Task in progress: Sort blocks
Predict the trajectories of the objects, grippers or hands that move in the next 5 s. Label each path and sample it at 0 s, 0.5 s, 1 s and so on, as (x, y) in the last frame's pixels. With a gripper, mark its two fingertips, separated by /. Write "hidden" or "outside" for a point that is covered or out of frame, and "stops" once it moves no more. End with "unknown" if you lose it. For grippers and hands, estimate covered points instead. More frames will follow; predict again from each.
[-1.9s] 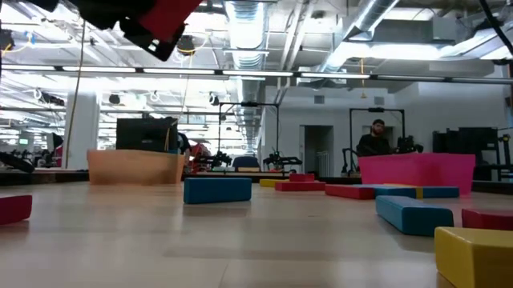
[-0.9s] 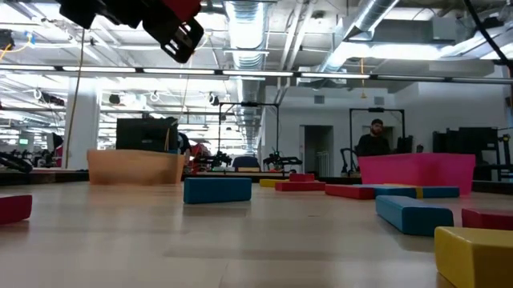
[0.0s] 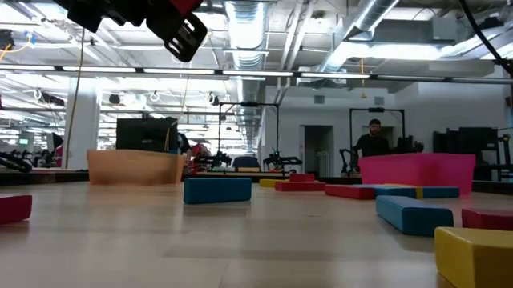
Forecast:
red block: (186, 0) (301, 32) hidden hidden hidden hidden hidden hidden hidden hidden hidden
robot's left gripper: outside (217, 24)/outside (216, 62)/(193, 44) (252, 115)/(232, 107) (290, 121)/(272, 113) (248, 154)/(234, 151) (236, 158)/(223, 161) (247, 126)/(212, 112) (269, 51)/(216, 7) (305, 98)/(229, 38) (470, 211)/outside

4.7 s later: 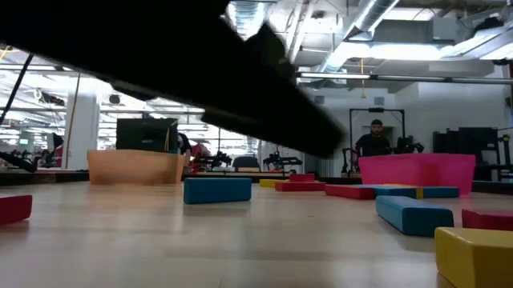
yellow block: (483, 259) (483, 259) (483, 259) (474, 249) (460, 232) (445, 214) hidden hidden hidden hidden hidden
robot's left gripper: (350, 137)/(292, 84) (451, 197)/outside (470, 176)/outside outside outside (468, 205)/(504, 218) outside/(359, 1) outside outside outside outside

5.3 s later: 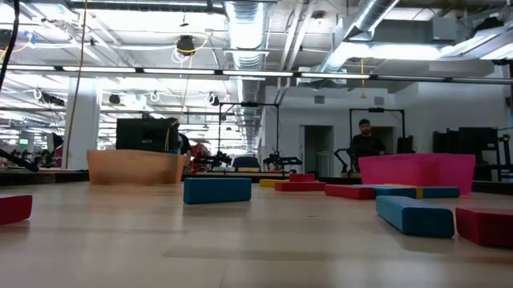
yellow block: hidden hidden hidden hidden hidden (327, 0) (372, 45) (376, 66) (381, 95) (405, 108) (421, 130)
robot's left gripper: outside outside outside outside outside outside/(242, 3) (199, 63)/(201, 84) (221, 114)/(223, 133) (291, 112)/(295, 121) (301, 108)/(302, 113) (302, 103)/(304, 106)
robot's right gripper: outside outside outside outside outside outside (375, 45)/(377, 45) (378, 65)/(381, 64) (385, 95)/(387, 94) (408, 108)/(411, 108) (425, 129)/(427, 129)

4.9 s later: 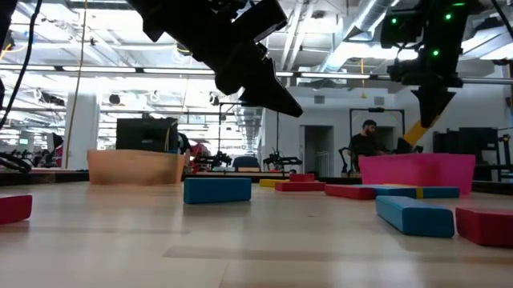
yellow block: (421, 129) (422, 134) (422, 135) (419, 139) (429, 149) hidden hidden hidden hidden hidden hidden
robot's left gripper: (301, 107)/(303, 111) (320, 66)/(321, 61) (314, 77)/(314, 73) (311, 81)/(311, 77) (311, 81)/(312, 77) (311, 81)/(312, 77) (311, 83)/(311, 79) (307, 91)/(309, 89) (292, 111)/(296, 109) (267, 123)/(269, 120) (237, 102)/(234, 94)
robot's right gripper: (424, 127)/(426, 126) (426, 132)/(428, 131) (426, 133)/(428, 133) (423, 138)/(425, 138) (430, 150)/(432, 150) (424, 149)/(429, 149) (412, 142)/(419, 143) (392, 106)/(399, 113) (393, 82)/(391, 97) (421, 94)/(412, 110) (419, 101)/(405, 118)

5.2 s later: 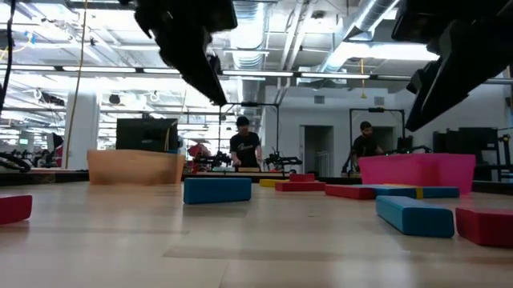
robot's left gripper: (225, 103)/(220, 96) (232, 87)/(230, 79) (215, 112)/(211, 103) (242, 91)/(239, 87) (252, 83)/(250, 78) (249, 86)/(246, 81) (249, 87)/(246, 82) (242, 95)/(239, 91) (184, 123)/(170, 121) (118, 93)/(97, 88) (104, 43)/(88, 32)
robot's right gripper: (423, 114)/(408, 129) (427, 117)/(408, 130) (424, 95)/(400, 105) (396, 82)/(382, 92) (397, 78)/(383, 89) (393, 77)/(380, 89) (393, 77)/(380, 89) (392, 78)/(379, 90) (392, 78)/(379, 90) (387, 77)/(374, 87) (372, 67)/(366, 84)

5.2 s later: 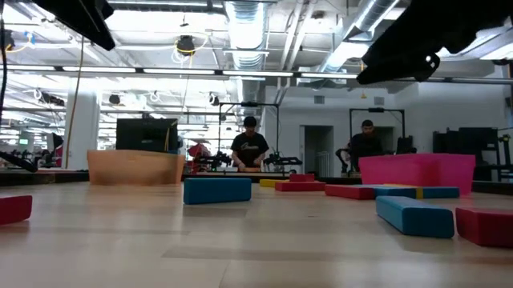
blue block: (217, 190) (217, 190) (217, 190) (217, 190) (231, 191) (240, 192) (240, 192) (243, 191) (243, 184) (243, 174) (243, 165)
robot's left gripper: (113, 46)/(97, 35) (164, 131)/(157, 132) (195, 161)/(199, 163) (201, 167)/(205, 170) (203, 195)/(207, 202) (203, 202)/(204, 205) (214, 197)/(216, 203) (231, 183)/(251, 183) (237, 216)/(259, 225) (240, 217)/(248, 224) (230, 171)/(230, 174)
robot's right gripper: (364, 61)/(360, 80) (359, 64)/(356, 82) (359, 70)/(357, 86) (359, 73)/(357, 89) (361, 78)/(359, 92) (361, 79)/(359, 93) (362, 79)/(359, 93) (364, 78)/(361, 92) (364, 78)/(361, 92) (363, 82)/(360, 95) (321, 130)/(320, 131)

